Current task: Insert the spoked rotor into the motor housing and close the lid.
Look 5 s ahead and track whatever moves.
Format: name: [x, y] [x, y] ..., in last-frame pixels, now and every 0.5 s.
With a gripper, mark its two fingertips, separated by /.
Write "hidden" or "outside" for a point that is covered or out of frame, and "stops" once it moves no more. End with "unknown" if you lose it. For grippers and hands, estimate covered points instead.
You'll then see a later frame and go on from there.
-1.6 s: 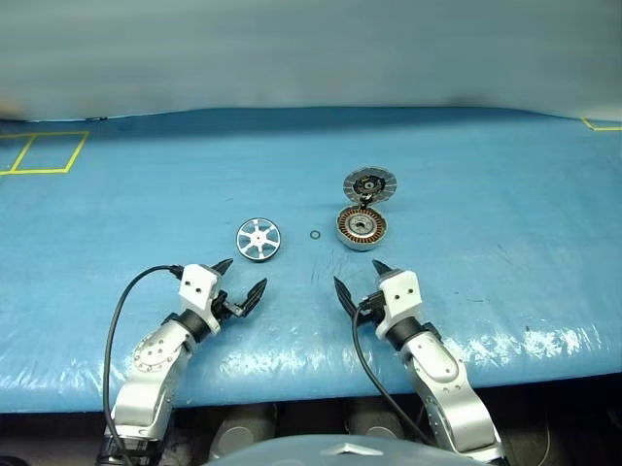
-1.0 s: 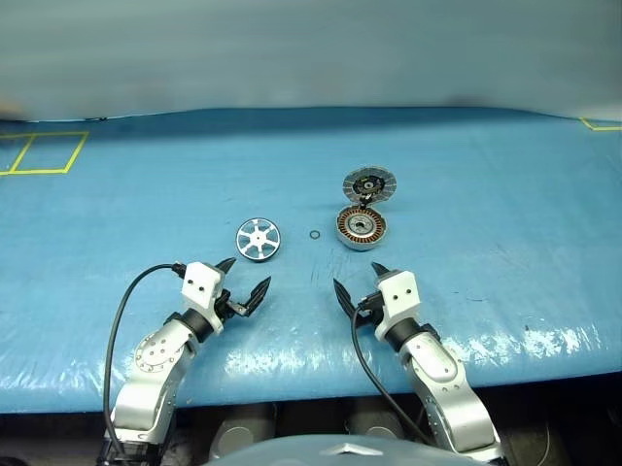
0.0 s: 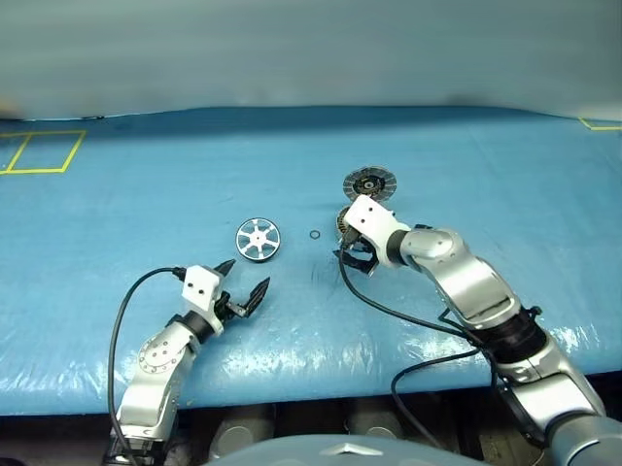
motor housing with copper coils: [361, 228] [345, 245] [330, 262] [318, 280] [313, 294] stops
round motor lid: [369, 184] [355, 203] [340, 223] [329, 241] [319, 253] [323, 249] [323, 250] [320, 250] [317, 249] [315, 248] [312, 250]
right gripper: [333, 251]/[379, 217] [323, 267]/[363, 232] [313, 283]/[347, 248] [302, 300]/[335, 265] [293, 315]/[329, 278] [308, 309]/[347, 272] [349, 275]/[383, 250] [344, 263]/[376, 239] [340, 251]/[369, 227] [335, 230]/[363, 207] [326, 237]/[339, 211]

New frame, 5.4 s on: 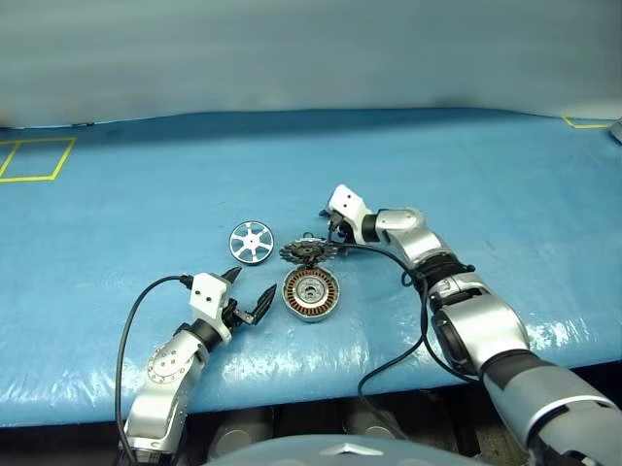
left gripper: [242, 267]/[276, 284] [241, 268]/[275, 284] [240, 268]/[275, 284] [239, 268]/[274, 284] [239, 270]/[274, 285] [240, 267]/[275, 283] [249, 257]/[284, 277] [223, 199]/[254, 227] [276, 196]/[289, 229] [283, 201]/[289, 232] [289, 207]/[290, 234]
right gripper: [319, 243]/[320, 214] [313, 248]/[316, 220] [307, 237]/[312, 227] [306, 237]/[311, 227] [300, 240]/[311, 222] [321, 218]/[324, 215] [365, 168]/[369, 165] [362, 262]/[364, 259] [358, 313]/[362, 311] [361, 309]/[365, 308] [364, 306]/[368, 304]

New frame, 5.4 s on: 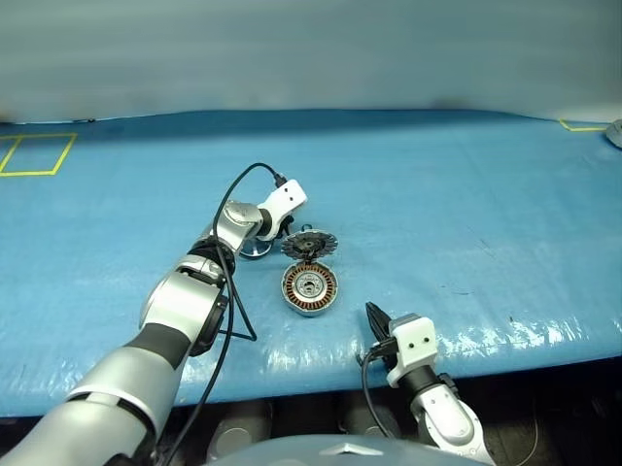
small black ring washer: [307, 228] [307, 228] [306, 227] [305, 225] [279, 193] [267, 237] [308, 270] [311, 279] stops
left gripper: [294, 211]/[291, 236] [299, 216]/[295, 235] [304, 220]/[299, 233] [307, 221]/[302, 230] [279, 187]/[282, 196] [267, 229]/[269, 245] [307, 262]/[309, 278] [309, 271]/[313, 284] [311, 259]/[316, 304] [307, 279]/[314, 309] [284, 292]/[288, 299]
right gripper: [366, 304]/[370, 302] [366, 301]/[370, 299] [365, 301]/[369, 299] [364, 300]/[368, 298] [360, 292]/[364, 290] [352, 299]/[356, 297] [350, 304]/[353, 302] [352, 309]/[355, 307] [351, 308]/[355, 306] [355, 296]/[359, 294] [324, 278]/[328, 276]

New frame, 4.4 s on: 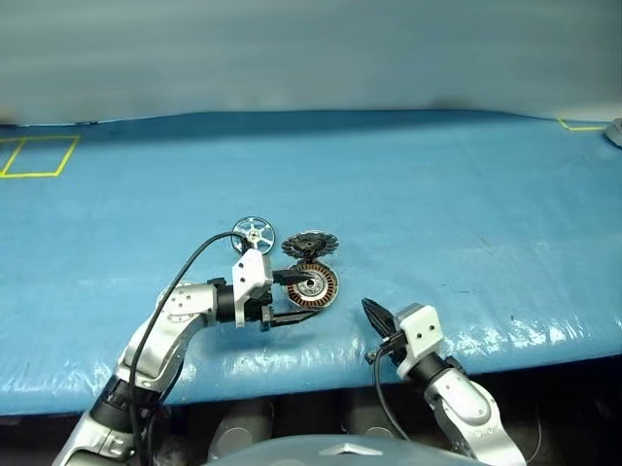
left gripper: [312, 277]/[320, 311] [289, 289]/[293, 301] [279, 298]/[282, 301] [280, 301]/[283, 303] [279, 300]/[282, 303] [255, 267]/[258, 270] [244, 231]/[249, 243] [248, 215]/[254, 241] [242, 225]/[245, 252] [238, 229]/[240, 253] [238, 229]/[238, 244]
right gripper: [362, 300]/[365, 298] [330, 282]/[334, 279] [311, 279]/[315, 276] [311, 280]/[315, 277] [309, 281]/[313, 278] [320, 285]/[324, 282] [332, 288]/[336, 286] [334, 291]/[337, 288] stops

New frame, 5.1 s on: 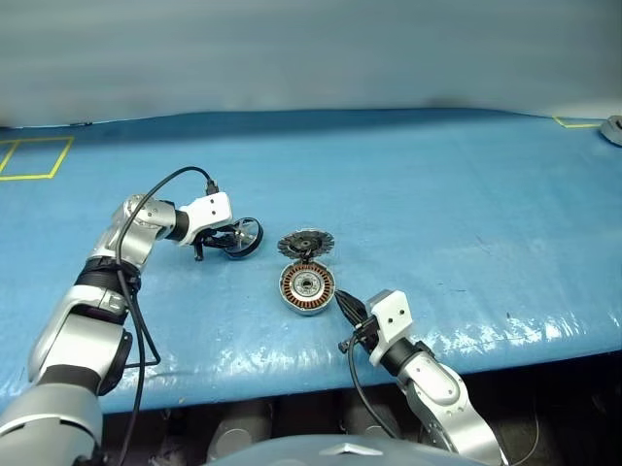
silver spoked rotor: [243, 238] [223, 235] [257, 289] [308, 285] [305, 277] [303, 276] [302, 276] [305, 278] [308, 281] stops
left gripper: [238, 229]/[237, 242] [217, 229]/[214, 243] [251, 278]/[244, 296] [302, 275]/[296, 292] [297, 267]/[294, 283] [296, 266]/[292, 282] [295, 266]/[292, 282] [307, 277]/[304, 288] [318, 289]/[317, 295] [298, 301]/[300, 305] [281, 305]/[283, 308]
right gripper: [334, 292]/[338, 290] [340, 296]/[344, 293] [340, 299]/[343, 296] [338, 300]/[341, 298] [339, 308]/[342, 305] [339, 307]/[342, 304] [339, 307]/[342, 304] [345, 300]/[349, 297] [352, 293]/[355, 290] [354, 219]/[357, 216] [309, 201]/[313, 197]

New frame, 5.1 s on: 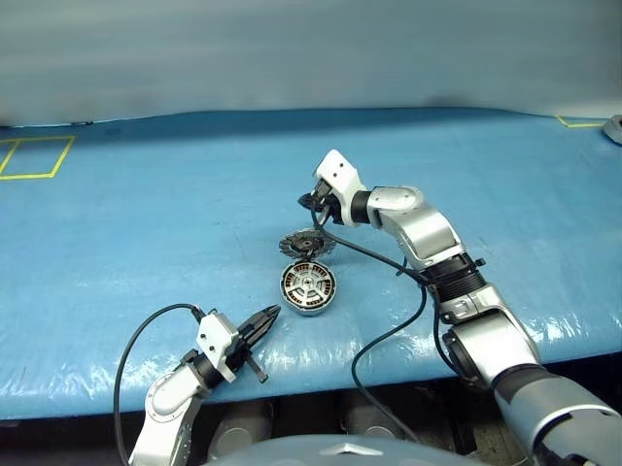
round motor lid: [307, 244] [308, 268] [309, 284] stops
left gripper: [278, 306]/[280, 309] [278, 302]/[281, 304] [277, 299]/[280, 302] [275, 302]/[277, 304] [272, 304]/[274, 307] [268, 304]/[270, 307] stops
right gripper: [298, 201]/[301, 197] [290, 254]/[292, 250] [284, 291]/[287, 284] [292, 288]/[304, 270] [294, 296]/[318, 260] [299, 295]/[319, 257] [294, 294]/[309, 263] stops

